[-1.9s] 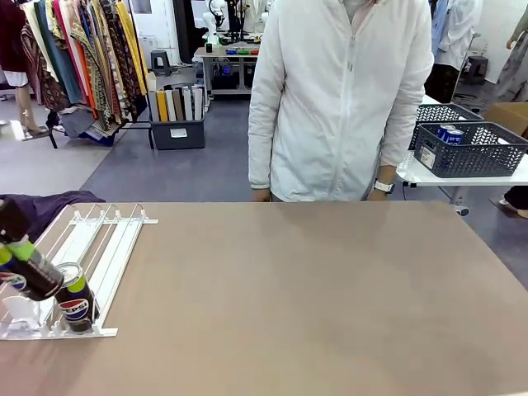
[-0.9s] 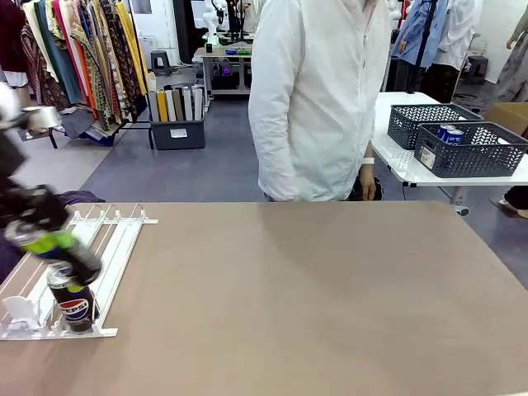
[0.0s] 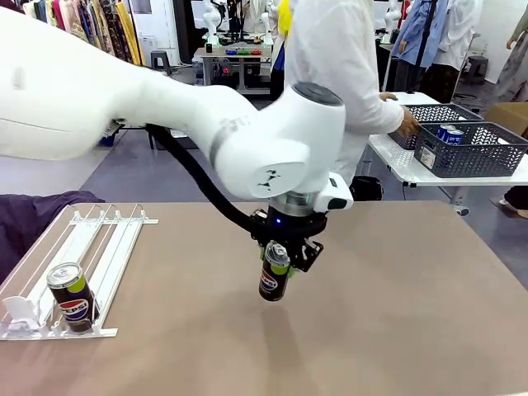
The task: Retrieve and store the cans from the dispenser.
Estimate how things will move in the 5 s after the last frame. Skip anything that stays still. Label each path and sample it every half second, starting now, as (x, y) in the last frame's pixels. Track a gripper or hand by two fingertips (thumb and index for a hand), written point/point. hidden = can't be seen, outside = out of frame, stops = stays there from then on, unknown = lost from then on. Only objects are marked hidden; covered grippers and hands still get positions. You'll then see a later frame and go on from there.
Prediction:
black Pepsi can: (275, 271) (289, 280) (288, 288) (288, 288) (288, 288) (288, 288) (288, 288) (288, 288) (288, 288) (288, 288) (298, 274)
dark gray plastic basket: (435, 126) (455, 92) (483, 121) (446, 211) (431, 247) stops
hand on the left: (415, 122)/(419, 131) (446, 93)/(446, 104) (433, 120)/(432, 132) (385, 168)/(384, 187) (323, 194)/(320, 211) (266, 205)/(261, 215) (267, 209)/(261, 219) (278, 203)/(274, 215) (296, 190)/(295, 204) (308, 223)/(283, 239) (318, 250)/(290, 274)
hand on the right: (388, 98)/(398, 99) (412, 77)/(417, 82) (455, 97)/(468, 89) (440, 168)/(452, 162) (392, 198)/(401, 200) (338, 201)/(343, 211) (351, 203)/(356, 212) (352, 204)/(357, 214) (346, 206)/(351, 215) (338, 204)/(343, 214) (333, 200)/(338, 209)
robot's left gripper: (290, 273)/(267, 257) (304, 281)/(280, 266) (306, 285)/(279, 269) (316, 262)/(277, 243) (220, 180)/(188, 188) (12, 176)/(14, 215) outside outside outside (87, 247)/(43, 256) (90, 251)/(43, 255)

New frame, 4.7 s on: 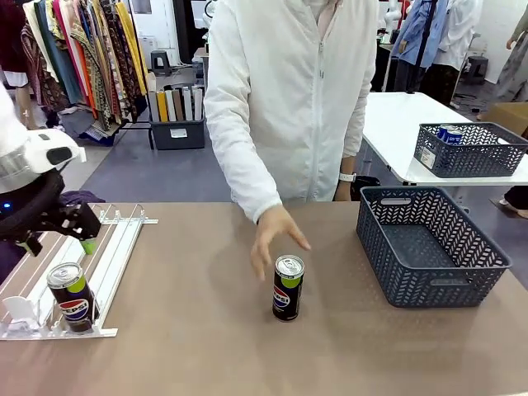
black Pepsi can: (288, 288) (304, 265) (394, 215) (420, 213) stops
black Pepsi can: (73, 298) (73, 298) (73, 298) (73, 298) (73, 298) (71, 291) (52, 244) (37, 211) (61, 220) (173, 239) (268, 267)
hand on the left: (310, 249)/(270, 266) (323, 250)/(303, 279) (411, 196)/(411, 211) (420, 185)/(428, 191) (386, 163)/(395, 158) (295, 189)/(293, 193) (263, 203)/(256, 211) (267, 210)/(261, 219) (260, 209)/(253, 219) (245, 211)/(238, 221) outside
hand on the right: (334, 202)/(339, 212) (332, 199)/(337, 206) (335, 200)/(341, 209) (340, 200)/(346, 210) (350, 200)/(355, 210) (354, 202)/(359, 212) (358, 203)/(363, 213) (361, 204)/(366, 214) (354, 205)/(360, 215) (337, 211)/(342, 220) (325, 209)/(330, 219)
robot's left gripper: (90, 251)/(41, 252) (90, 251)/(43, 255) (89, 266)/(41, 268) (94, 284)/(46, 288) (91, 289)/(52, 291) (86, 290)/(55, 292) (73, 243)/(38, 244) (50, 203)/(12, 203) (60, 214)/(23, 215) (209, 228)/(180, 229) (283, 269)/(256, 264)

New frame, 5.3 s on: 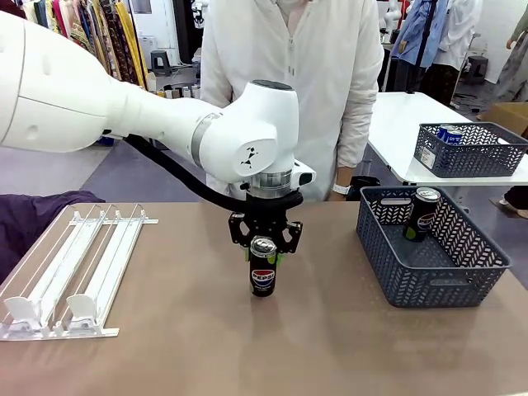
black Pepsi can: (263, 266) (264, 272) (265, 275) (265, 275) (265, 275) (384, 193) (394, 213) stops
hand on the left: outside outside outside (256, 206)/(243, 213) (274, 245)/(272, 271) (394, 164)/(394, 182) (412, 197)/(406, 209) (304, 173)/(297, 181) (259, 198)/(253, 206) (270, 211)/(262, 221) (324, 185)/(322, 195)
hand on the right: (327, 210)/(332, 220) (325, 212)/(330, 222) (323, 214)/(328, 224) (326, 213)/(331, 223) (336, 206)/(341, 216) (342, 200)/(348, 209) (344, 200)/(350, 210) (350, 202)/(356, 212) (351, 203)/(356, 213) (357, 199)/(363, 209) (408, 181)/(416, 185)
robot's left gripper: (278, 264)/(251, 259) (284, 265)/(250, 258) (286, 241)/(244, 235) (204, 169)/(161, 187) (26, 153)/(24, 204) (13, 156)/(17, 208) stops

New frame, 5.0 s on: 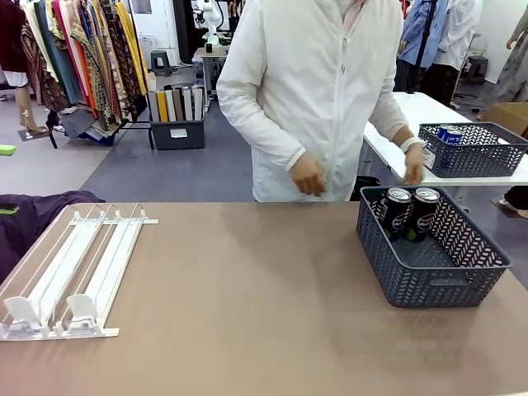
black Pepsi can: (422, 214) (422, 214) (404, 193) (408, 140) (417, 79) (413, 104) (410, 124) stops
black Pepsi can: (395, 214) (395, 214) (387, 196) (395, 140) (408, 75) (403, 100) (399, 120) stops
dark gray plastic basket: (431, 247) (431, 247) (422, 225) (430, 159) (442, 81) (437, 106) (432, 126) stops
hand on the left: (324, 185)/(322, 195) (369, 195)/(365, 229) (367, 186)/(374, 209) (401, 139)/(405, 154) (444, 81)/(443, 90) (404, 123)/(400, 133) (354, 165)/(347, 176) (258, 204)/(252, 214) outside (221, 215)/(214, 225) (223, 215)/(216, 225)
hand on the right: (408, 181)/(416, 185) (437, 200)/(458, 200) (410, 173)/(430, 178) (401, 122)/(418, 123) (396, 65)/(408, 60) (378, 96)/(388, 91) (363, 121)/(371, 116) outside outside (323, 197)/(328, 205) (328, 198)/(335, 205)

